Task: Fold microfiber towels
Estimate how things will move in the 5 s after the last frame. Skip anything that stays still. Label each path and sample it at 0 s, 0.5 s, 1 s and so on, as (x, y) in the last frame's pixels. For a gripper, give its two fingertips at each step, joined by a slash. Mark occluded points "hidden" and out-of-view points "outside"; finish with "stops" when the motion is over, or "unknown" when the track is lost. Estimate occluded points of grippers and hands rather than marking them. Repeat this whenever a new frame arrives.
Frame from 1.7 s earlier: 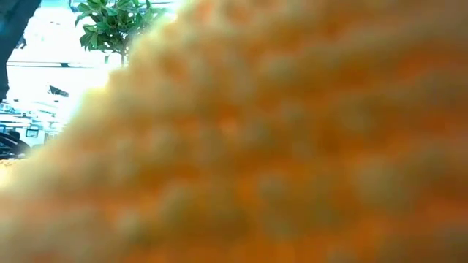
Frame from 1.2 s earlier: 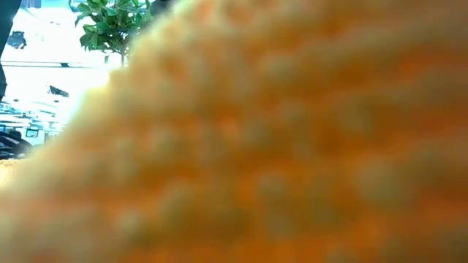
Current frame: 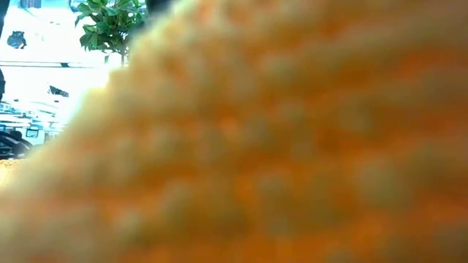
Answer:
left gripper: outside (143, 161)/(165, 161) (110, 167)/(132, 167) (106, 168)/(121, 168) (125, 158)/(134, 158) (191, 147)/(200, 147) (210, 151)/(219, 151) (221, 157)/(229, 157) (224, 161)/(233, 161) (216, 161)/(225, 161) (209, 161)/(218, 161)

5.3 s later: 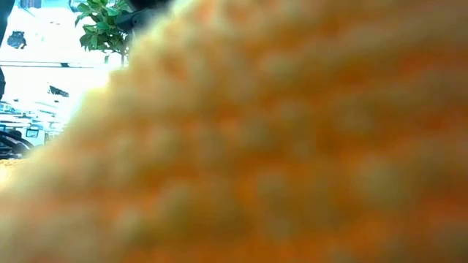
left gripper: (205, 161)/(214, 161) (216, 161)/(224, 161) (227, 164)/(235, 164) (227, 164)/(235, 164) (227, 164)/(235, 164) (227, 164)/(235, 164) (227, 164)/(235, 164) (227, 164)/(235, 164) (217, 162)/(226, 162) (208, 161)/(216, 161) (203, 161)/(211, 161)

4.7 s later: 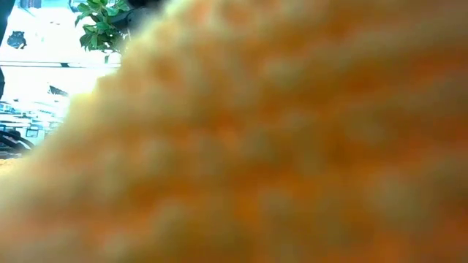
left gripper: (205, 161)/(214, 161) (201, 161)/(210, 161) (196, 163)/(204, 163) (190, 164)/(199, 164) (190, 164)/(207, 163) (190, 153)/(214, 149) (192, 148)/(218, 144) (195, 146)/(220, 142) (197, 146)/(223, 142) (201, 153)/(226, 149) (202, 151)/(227, 148)

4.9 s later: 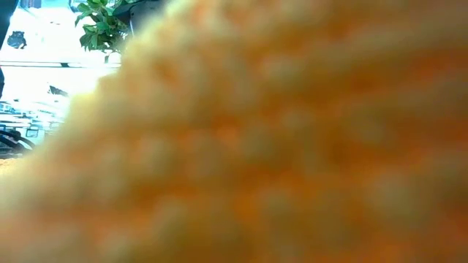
left gripper: (201, 153)/(227, 150) (205, 142)/(230, 139) (205, 127)/(233, 124) (167, 104)/(199, 97) outside outside (205, 99)/(242, 91) (227, 118)/(261, 110) (212, 135)/(240, 125) (210, 137)/(233, 128) (209, 138)/(226, 130)

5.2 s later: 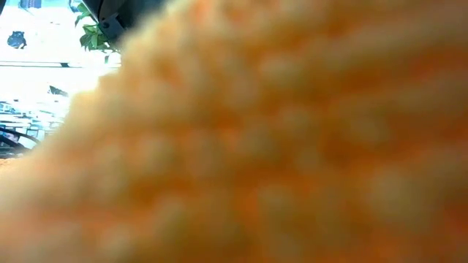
left gripper: (208, 139)/(223, 131) (207, 137)/(219, 130) (205, 135)/(216, 129) (210, 134)/(222, 128) (189, 124)/(204, 119) (195, 110)/(213, 103) (178, 112)/(196, 105) (152, 104)/(168, 99) (127, 97)/(140, 94) (103, 105)/(114, 103) (90, 123)/(100, 121)

